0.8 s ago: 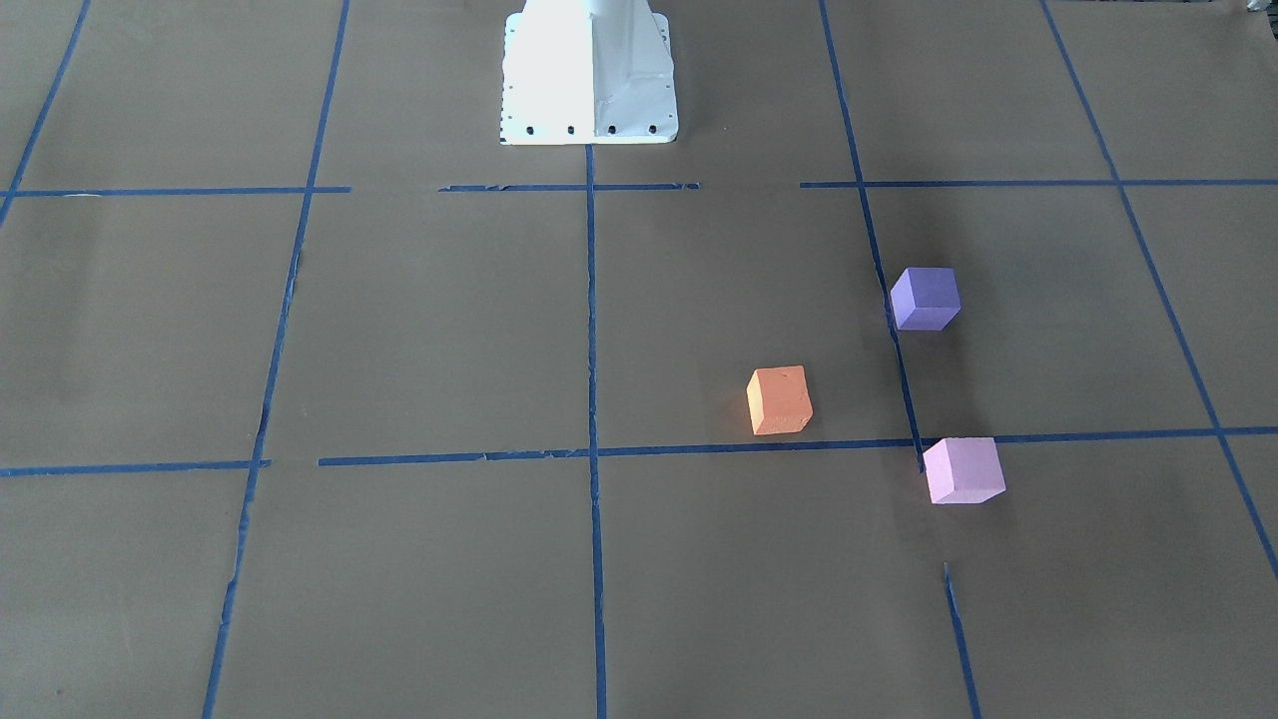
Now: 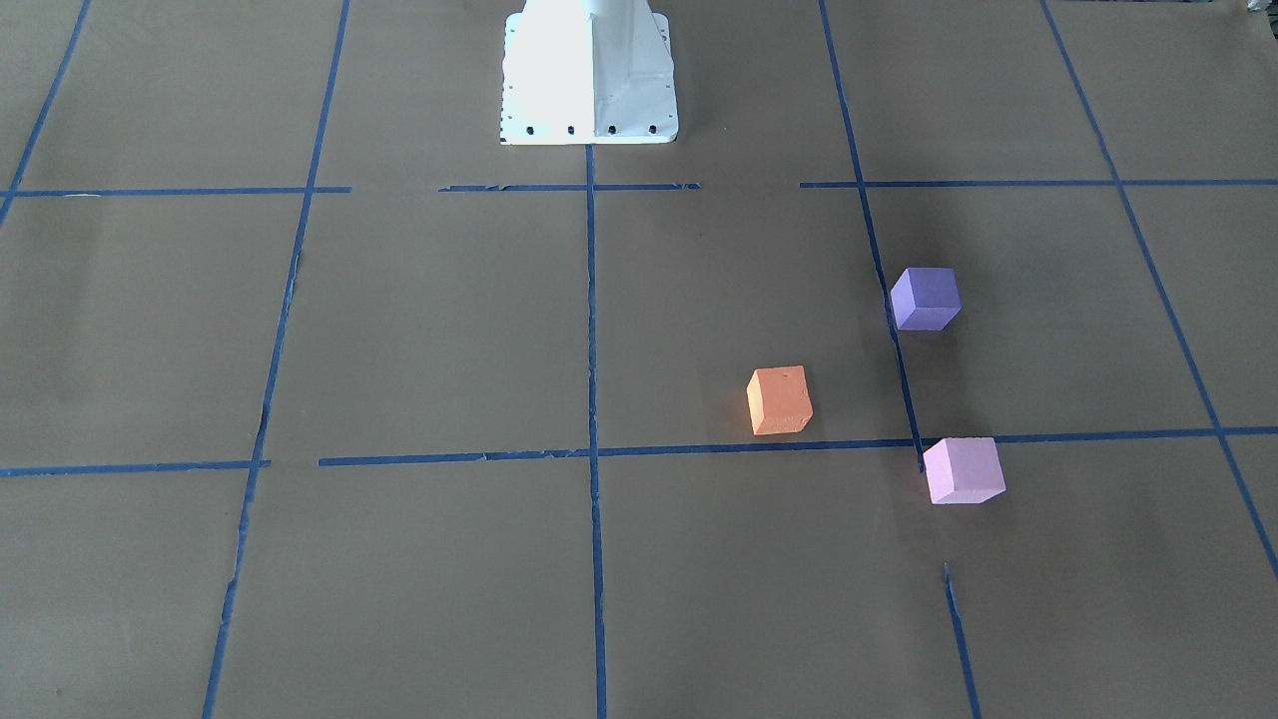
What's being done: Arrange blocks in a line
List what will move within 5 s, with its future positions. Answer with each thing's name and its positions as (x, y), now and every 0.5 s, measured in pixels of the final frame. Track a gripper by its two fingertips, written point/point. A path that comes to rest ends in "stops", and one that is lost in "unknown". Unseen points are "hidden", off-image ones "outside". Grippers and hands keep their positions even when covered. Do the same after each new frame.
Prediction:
orange block: (779, 399) (779, 399) (779, 399) (779, 399) (779, 399) (811, 402) (850, 404) (894, 403) (949, 396) (959, 390) (948, 385)
robot's left gripper: outside (1230, 358)/(1154, 334) (984, 391)/(911, 383) (822, 388)/(751, 389) (814, 396)/(745, 401) (805, 394)/(740, 398) (806, 399)/(765, 400) (943, 400)/(903, 396) (987, 393)/(946, 388) (960, 381)/(921, 375) (970, 374)/(908, 368)

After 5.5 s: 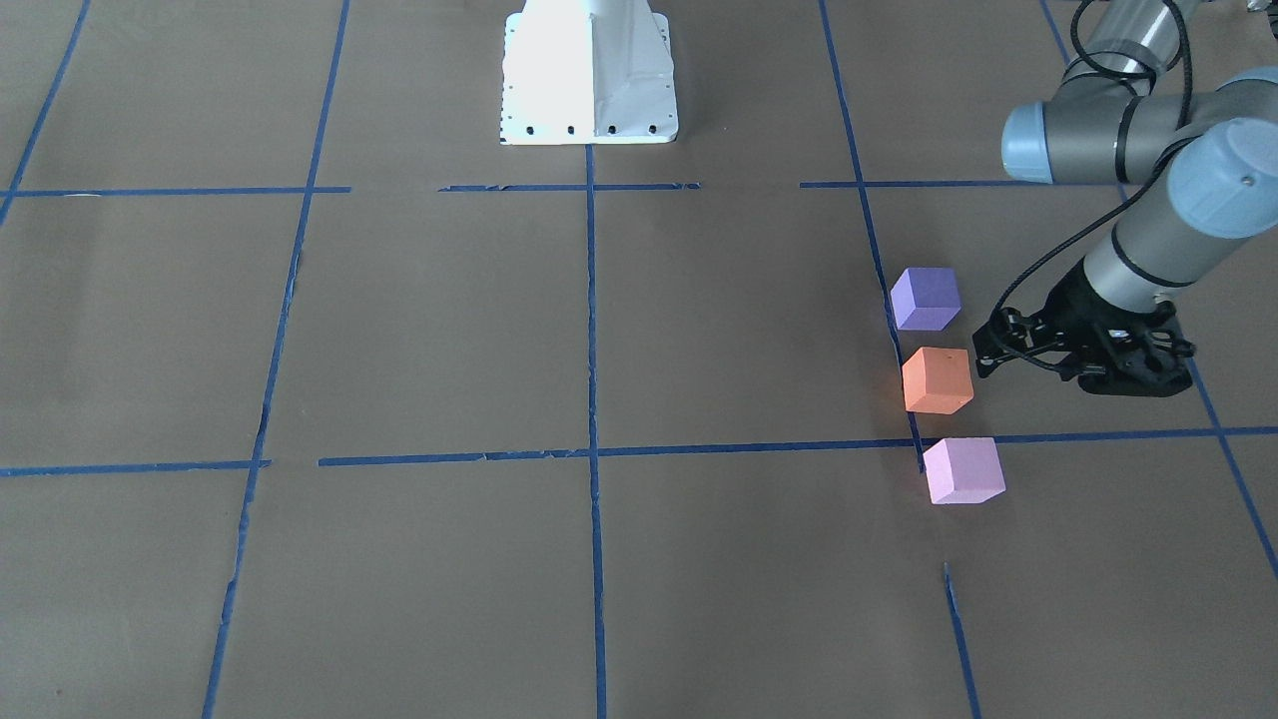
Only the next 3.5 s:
robot's left gripper: (1058, 376)/(982, 371) outside/(1217, 353) outside outside stops

